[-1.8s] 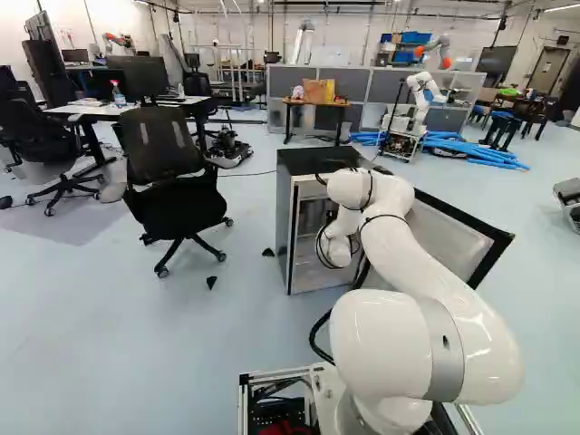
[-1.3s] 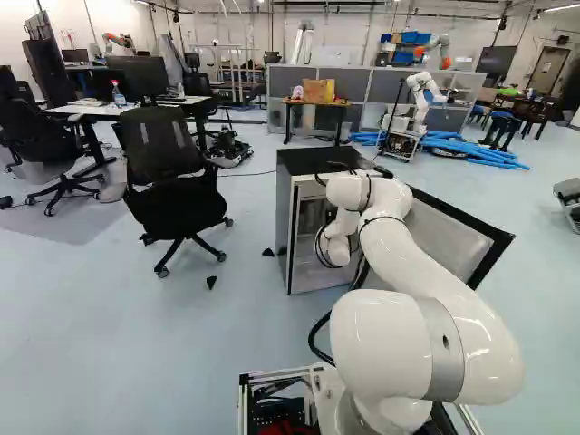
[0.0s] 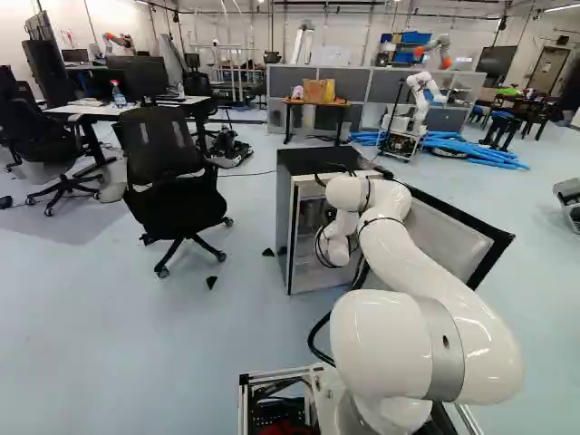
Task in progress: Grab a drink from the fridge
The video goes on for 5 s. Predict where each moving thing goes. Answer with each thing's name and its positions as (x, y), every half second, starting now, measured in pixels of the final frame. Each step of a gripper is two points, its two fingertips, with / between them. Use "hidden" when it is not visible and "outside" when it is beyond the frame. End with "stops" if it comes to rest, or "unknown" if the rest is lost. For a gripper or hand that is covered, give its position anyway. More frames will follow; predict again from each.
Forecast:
robot's right gripper: (333, 213)/(342, 214) (335, 210)/(343, 212) (336, 213)/(345, 214) (338, 211)/(347, 213) (339, 211)/(349, 212) (340, 211)/(351, 213) (341, 211)/(352, 213) (342, 212)/(354, 213) (344, 210)/(357, 212) (341, 202)/(354, 204) (340, 192)/(352, 193)

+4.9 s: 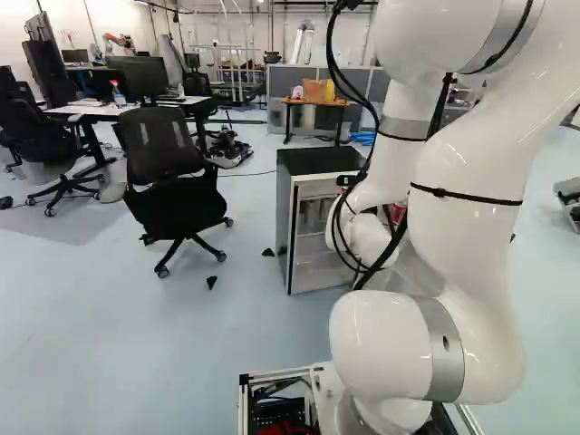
red soda can: (346, 198) (350, 188) (354, 177) (357, 167) (357, 163) (357, 159) stops
robot's right gripper: (340, 194)/(352, 195) (342, 183)/(355, 184) (347, 172)/(360, 173) (351, 162)/(363, 162) (349, 160)/(361, 159) (350, 157)/(361, 156) (350, 156)/(361, 156) (342, 158)/(372, 157) (345, 161)/(376, 160) (354, 163)/(387, 163) (367, 171)/(402, 172)

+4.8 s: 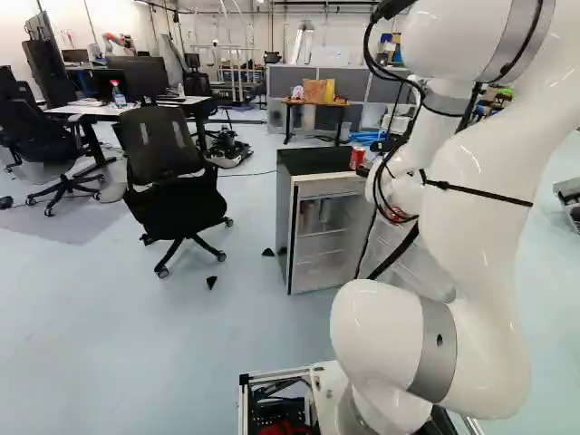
robot's right gripper: (362, 167)/(396, 168) (376, 176)/(412, 178) (389, 185)/(427, 188) (406, 187)/(446, 193) (430, 179)/(471, 192) (439, 185)/(479, 201) (438, 194)/(477, 212) (432, 200)/(468, 218) (431, 201)/(467, 219) (429, 206)/(465, 225) (426, 213)/(462, 233)

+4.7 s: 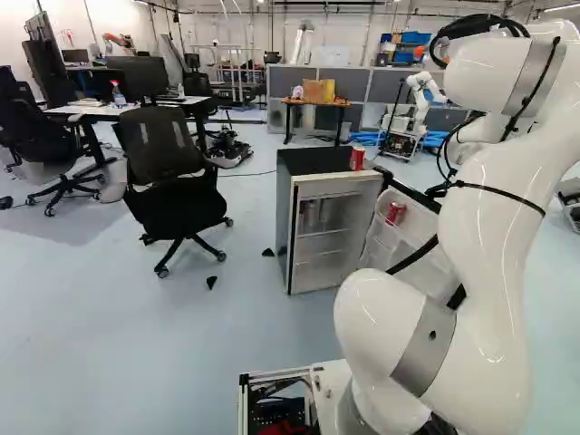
black mini fridge door: (420, 254) (412, 255) (404, 256) (396, 256) (392, 257) (391, 257) (384, 258) (378, 258) (370, 258) (362, 258) (354, 256)
robot's right gripper: (427, 209)/(464, 229) (425, 216)/(461, 237) (422, 220)/(460, 242) (419, 223)/(458, 245) (417, 224)/(455, 247) (413, 226)/(452, 249) (410, 226)/(449, 249) (405, 226)/(445, 249) (398, 225)/(438, 246) (389, 222)/(429, 242) (377, 223)/(418, 240)

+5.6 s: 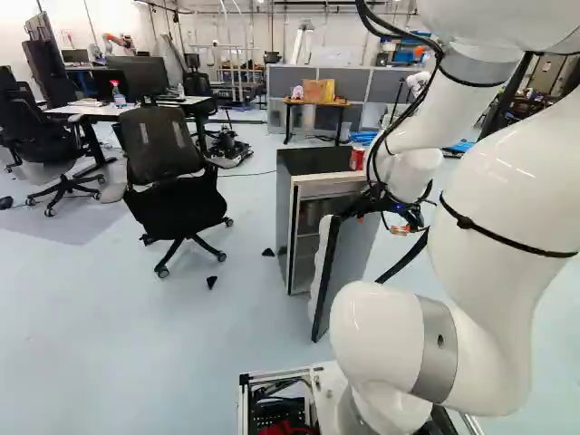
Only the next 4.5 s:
black mini fridge door: (347, 254) (343, 251) (340, 247) (339, 243) (339, 240) stops
robot's right gripper: (361, 221)/(401, 231) (347, 216)/(385, 221) (334, 210)/(370, 211) (323, 206)/(358, 205) (316, 202)/(349, 200) (315, 201)/(347, 199) (314, 197)/(347, 195) (313, 194)/(346, 192) (313, 192)/(346, 190) (315, 198)/(349, 196)

